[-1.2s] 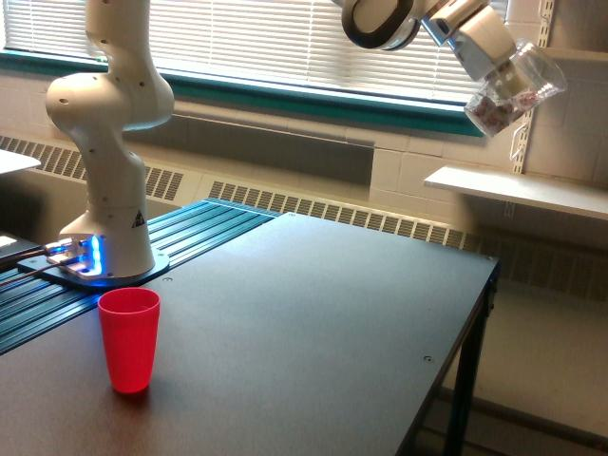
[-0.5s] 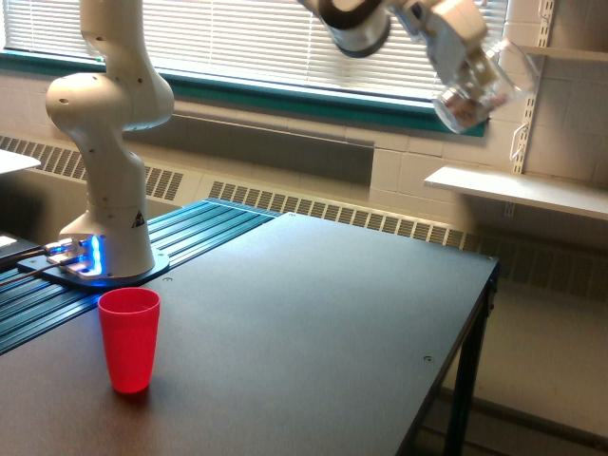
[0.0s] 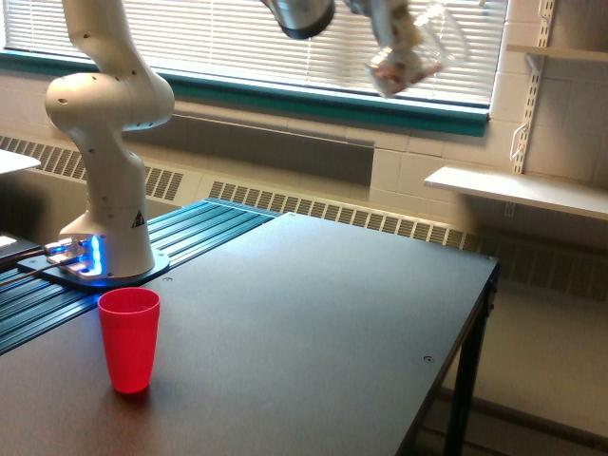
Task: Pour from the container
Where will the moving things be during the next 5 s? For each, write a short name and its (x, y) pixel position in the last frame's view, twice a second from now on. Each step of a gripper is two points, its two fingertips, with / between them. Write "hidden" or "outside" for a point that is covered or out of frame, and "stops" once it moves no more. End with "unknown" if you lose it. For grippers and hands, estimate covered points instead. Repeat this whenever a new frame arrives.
clear plastic cup: (418, 52) (366, 51) (315, 48) (269, 39) (228, 68) (199, 74) (179, 84) (172, 110) (177, 121) (168, 138) (110, 151)
red and white wrapped candies: (399, 75) (346, 73) (295, 70) (252, 60) (211, 83) (181, 89) (162, 96) (154, 123) (160, 135) (152, 152) (98, 161)
gripper: (414, 56)/(414, 59) (362, 35)/(364, 38) (310, 53)/(313, 56) (264, 39)/(269, 41) (220, 77)/(225, 79) (194, 72)/(199, 73) (169, 89)/(174, 90) (168, 118)/(172, 119) (178, 126)/(182, 127) (167, 145)/(171, 145) (100, 147)/(105, 149)

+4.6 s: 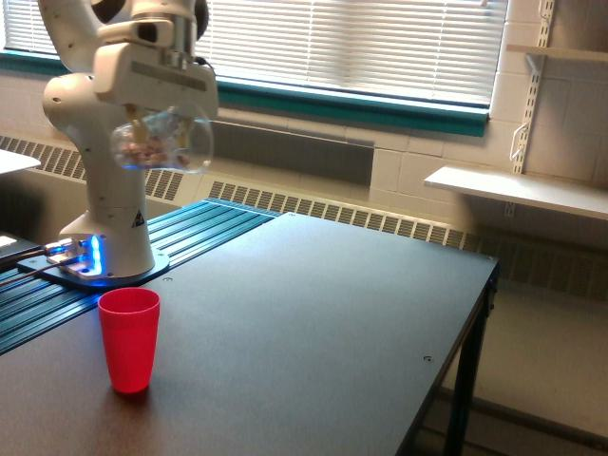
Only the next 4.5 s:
clear plastic cup: (162, 141) (97, 154) (94, 182) (95, 199) (94, 211) (95, 222) (103, 223) (115, 221) (113, 225) (108, 228)
red and white wrapped candies: (146, 153) (86, 163) (86, 190) (89, 207) (89, 217) (89, 225) (98, 225) (112, 226) (109, 234) (115, 253)
gripper: (158, 145)/(162, 146) (84, 151)/(90, 152) (84, 184)/(89, 185) (93, 198)/(99, 199) (76, 211)/(82, 212) (81, 220)/(86, 220) (96, 220)/(102, 221) (107, 215)/(113, 216) (105, 219)/(110, 219) (99, 221)/(104, 222)

